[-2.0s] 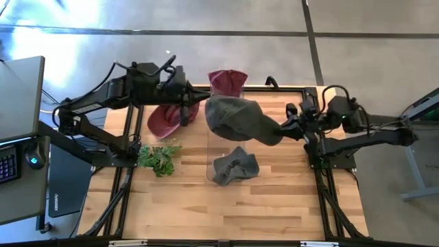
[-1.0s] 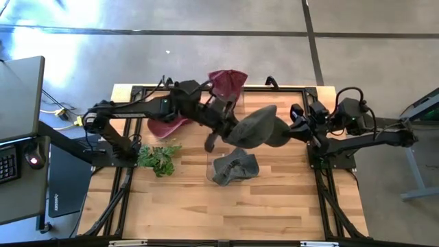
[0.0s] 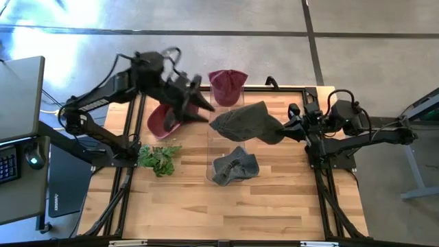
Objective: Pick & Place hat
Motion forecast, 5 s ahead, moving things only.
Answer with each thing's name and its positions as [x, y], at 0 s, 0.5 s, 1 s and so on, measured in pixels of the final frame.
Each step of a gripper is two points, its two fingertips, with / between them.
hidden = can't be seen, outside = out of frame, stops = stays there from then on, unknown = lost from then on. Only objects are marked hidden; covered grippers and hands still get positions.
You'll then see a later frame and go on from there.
olive gray cap: [247, 123] [246, 124] [247, 125] [246, 129] [229, 133] [227, 135] [225, 136] [226, 135] [228, 134] [226, 134] [227, 130]
robot's left gripper: [215, 110]/[210, 120] [216, 125]/[212, 138] [232, 132]/[229, 140] [230, 139]/[230, 139] [227, 137]/[227, 137] [225, 130]/[225, 130] [226, 141]/[226, 141] [231, 125]/[231, 125] [228, 128]/[228, 128] [227, 120]/[227, 120] [230, 111]/[231, 117]
robot's right gripper: [276, 131]/[275, 131] [274, 131]/[273, 131] [273, 132]/[273, 132] [271, 133]/[271, 132] [282, 117]/[282, 112] [281, 126]/[280, 121] [282, 132]/[281, 127] [282, 129]/[281, 124] [280, 128]/[279, 123] [275, 129]/[274, 125] [269, 135]/[268, 130]

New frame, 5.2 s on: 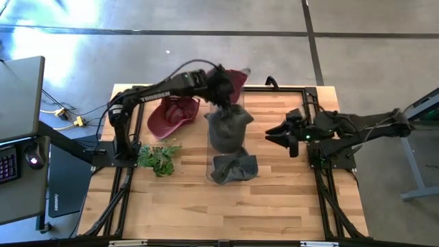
olive gray cap: [228, 128] [227, 128] [227, 128] [227, 129] [228, 132] [229, 137] [232, 140] [233, 145] [234, 148] [232, 149] [231, 151]
robot's left gripper: [230, 99]/[233, 106] [216, 115]/[217, 121] [209, 143]/[209, 144] [210, 147]/[210, 147] [211, 147]/[211, 147] [208, 129]/[208, 129] [218, 132]/[218, 139] [223, 137]/[222, 148] [221, 148]/[221, 149] [221, 150]/[221, 150] [221, 153]/[221, 153]
robot's right gripper: [265, 138]/[265, 133] [243, 143]/[244, 139] [238, 112]/[239, 110] [227, 113]/[228, 102] [227, 125]/[224, 115] [227, 129]/[227, 129] [232, 132]/[231, 132] [231, 138]/[231, 138] [240, 119]/[240, 118] [247, 161]/[244, 153] [236, 156]/[236, 144]

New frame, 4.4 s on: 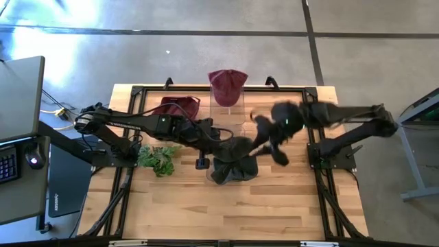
olive gray cap: [233, 149] [231, 151] [230, 152] [229, 152] [230, 146] [229, 141] [228, 137] [227, 132] [223, 142] [218, 144] [212, 146]
robot's left gripper: [221, 149]/[221, 149] [221, 153]/[221, 154] [221, 148]/[221, 148] [216, 139]/[214, 148] [220, 136]/[218, 147] [206, 130]/[208, 141] [206, 135]/[209, 145] [209, 137]/[212, 147] [205, 135]/[209, 145] [208, 131]/[213, 140] [210, 130]/[215, 139]
robot's right gripper: [252, 155]/[250, 149] [238, 156]/[237, 144] [231, 157]/[230, 148] [231, 152]/[231, 150] [233, 139]/[232, 139] [226, 124]/[226, 123] [225, 121]/[225, 120] [230, 111]/[230, 104] [238, 151]/[237, 147] [236, 126]/[236, 125] [241, 125]/[241, 125]

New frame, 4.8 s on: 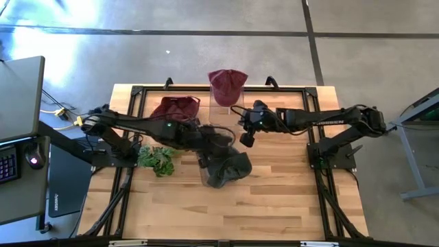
olive gray cap: [215, 145] [209, 148] [203, 151] [199, 153] [199, 154] [199, 154] [203, 155] [212, 144] [216, 140] [214, 137] [213, 135]
robot's left gripper: [210, 137]/[213, 147] [224, 117]/[228, 126] [225, 103]/[229, 113] [191, 128]/[193, 140] [175, 172]/[173, 183] [183, 159]/[183, 169] [189, 163]/[189, 164] [208, 139]/[208, 140] [206, 129]/[207, 129] [204, 126]/[204, 126] [211, 119]/[212, 122]
robot's right gripper: [238, 123]/[238, 123] [248, 136]/[248, 136] [246, 149]/[246, 148] [227, 160]/[226, 156] [238, 157]/[237, 150] [242, 157]/[242, 149] [245, 161]/[244, 154] [253, 163]/[251, 155] [261, 176]/[259, 168] [259, 171]/[257, 163] [251, 183]/[248, 175]

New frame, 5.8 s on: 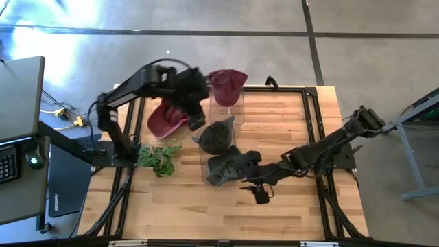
olive gray cap: [215, 136] [215, 136] [216, 137] [216, 137] [216, 137] [217, 137] [222, 138] [227, 138] stops
blue-gray cap: [228, 166] [227, 166] [221, 161] [219, 144] [218, 143] [219, 143] [223, 143] [228, 144] stops
clear plastic hat stand: [219, 156] [219, 156] [219, 155] [219, 155] [219, 155] [219, 155] [223, 155] [226, 154] stops
robot's left gripper: [201, 109]/[205, 117] [196, 127]/[200, 136] [183, 139]/[186, 143] [191, 150]/[194, 153] [183, 150]/[187, 153] [186, 161]/[186, 161] [194, 157]/[194, 157] [208, 150]/[208, 150] [197, 167]/[197, 167] [189, 184]/[189, 184] [194, 182]/[194, 182]
robot's right gripper: [240, 189]/[238, 178] [234, 177]/[234, 173] [226, 151]/[226, 150] [223, 133]/[223, 131] [224, 133]/[225, 125] [247, 148]/[251, 141] [251, 159]/[256, 154] [254, 166]/[258, 161] [254, 200]/[254, 193] [244, 192]/[244, 192] [243, 181]/[243, 181]

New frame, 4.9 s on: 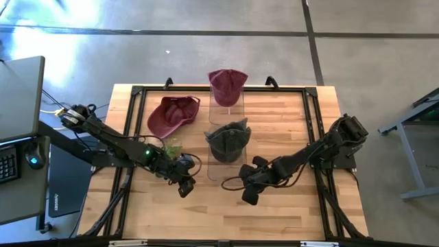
maroon cap: [172, 116] [172, 116] [172, 116] [172, 116] [172, 116] [171, 116] [194, 102] [208, 90] [219, 96] [222, 99] [224, 101]
robot's left gripper: [195, 183]/[195, 183] [183, 173]/[183, 173] [180, 130]/[183, 133] [190, 121]/[194, 128] [192, 117]/[196, 121] [187, 119]/[187, 119] [193, 95]/[193, 95] [202, 80]/[202, 80] [221, 85]/[221, 85] [224, 89]/[224, 89] [224, 89]/[224, 89]
robot's right gripper: [243, 182]/[243, 182] [250, 187]/[250, 187] [258, 152]/[258, 151] [265, 143]/[266, 143] [275, 133]/[275, 133] [273, 128]/[273, 128] [272, 111]/[272, 110] [265, 102]/[269, 90] [242, 102]/[251, 84] [239, 92]/[248, 77] [237, 99]/[238, 93]

